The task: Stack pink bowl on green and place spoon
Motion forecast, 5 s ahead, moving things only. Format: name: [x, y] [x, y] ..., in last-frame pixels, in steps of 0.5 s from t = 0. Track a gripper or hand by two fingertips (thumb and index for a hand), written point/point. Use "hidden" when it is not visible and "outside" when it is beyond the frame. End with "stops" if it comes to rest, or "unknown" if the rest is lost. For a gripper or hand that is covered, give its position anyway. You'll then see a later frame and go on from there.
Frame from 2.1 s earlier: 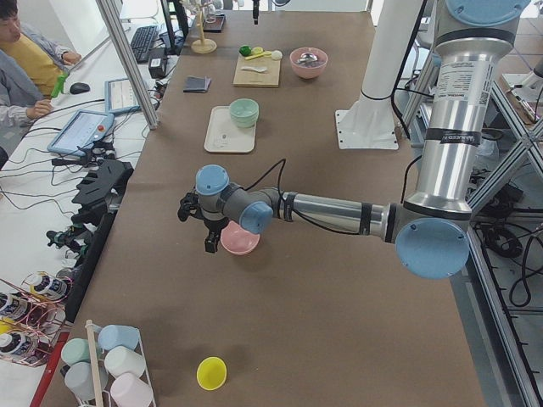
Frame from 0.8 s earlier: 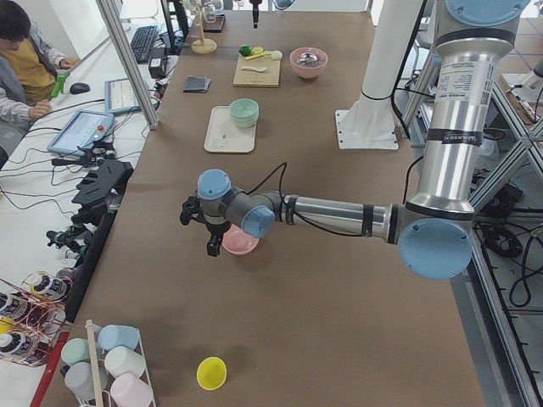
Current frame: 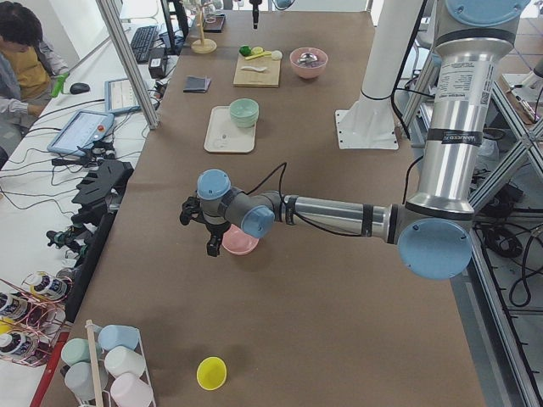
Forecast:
white spoon: [255, 69] [255, 69] [255, 69] [255, 69] [255, 69] [255, 69] [254, 68] [252, 66] [249, 64] [242, 62] [236, 61]
hand on the left: [43, 107]/[44, 112] outside outside outside outside outside [35, 42]/[41, 40] [35, 42]/[40, 40] [34, 42]/[40, 39] outside outside
hand on the right: [59, 75]/[62, 78] outside outside outside outside outside [36, 45]/[39, 39] [36, 45]/[38, 38] [36, 45]/[38, 38] outside outside
robot's left gripper: [216, 253]/[225, 230] [216, 252]/[224, 229] [214, 253]/[223, 230] [214, 253]/[223, 230] [214, 254]/[223, 231] [213, 258]/[221, 235] [212, 259]/[220, 235] [210, 250]/[217, 227] [206, 248]/[212, 225] [212, 261]/[217, 238] [222, 254]/[226, 233]
robot's right gripper: [253, 26]/[252, 18] [253, 27]/[252, 20] [249, 42]/[250, 35] [246, 58]/[249, 51] [246, 66]/[249, 60] [248, 67]/[250, 63] [248, 67]/[249, 64] [246, 63]/[247, 62] [246, 63]/[247, 61] [238, 61]/[239, 60] [232, 61]/[233, 60]

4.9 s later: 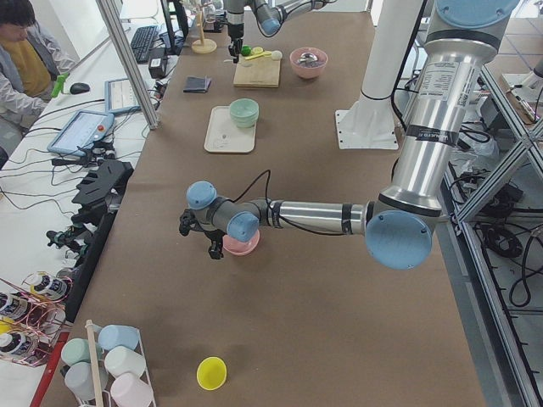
small pink bowl: [240, 238] [240, 239] [231, 209] [221, 176] [227, 147] [234, 118] [238, 101] [240, 96] [242, 101] stops
white spoon: [236, 61] [236, 61] [235, 61] [235, 61] hidden hidden hidden hidden hidden [233, 73] [234, 87]
hand on the right: outside outside outside outside outside outside outside outside outside [19, 35]/[13, 38] [15, 24]/[8, 24]
robot's left gripper: [220, 256]/[225, 235] [227, 256]/[231, 237] [229, 255]/[232, 245] [216, 195]/[216, 194] [223, 127]/[223, 126] [233, 117]/[233, 116] [238, 108]/[238, 108] [238, 108]/[238, 107] [237, 117]/[238, 105] [224, 139]/[227, 120] [223, 151]/[226, 130]
robot's right gripper: [232, 61]/[234, 60] [232, 62]/[233, 61] [231, 62]/[232, 61] [231, 61]/[232, 60] [235, 59]/[236, 58] [235, 59]/[236, 58] [235, 59]/[236, 58] [235, 60]/[237, 59] [233, 62]/[234, 61] [226, 77]/[227, 76] [220, 94]/[223, 93]

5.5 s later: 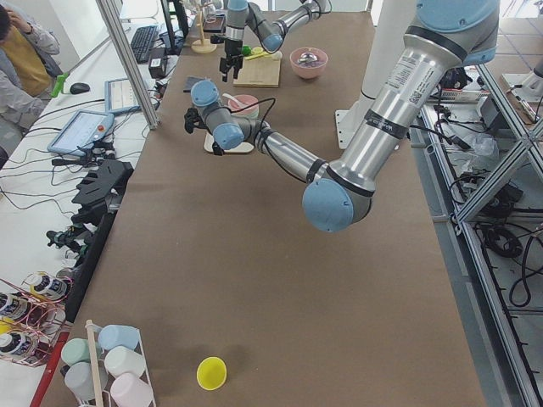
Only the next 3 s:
hand on the right: [12, 14]/[4, 10] [11, 13]/[4, 10] [10, 13]/[3, 10] [25, 32]/[21, 32] [54, 69]/[57, 72] outside outside
robot's left gripper: [222, 154]/[225, 133] [216, 162]/[219, 141] [208, 210]/[216, 187] [219, 275]/[229, 250] [220, 299]/[228, 271] [221, 296]/[228, 268] [220, 292]/[228, 264]
robot's right gripper: [222, 76]/[232, 73] [220, 47]/[229, 45] [232, 29]/[236, 25] [244, 15]/[243, 9] stops

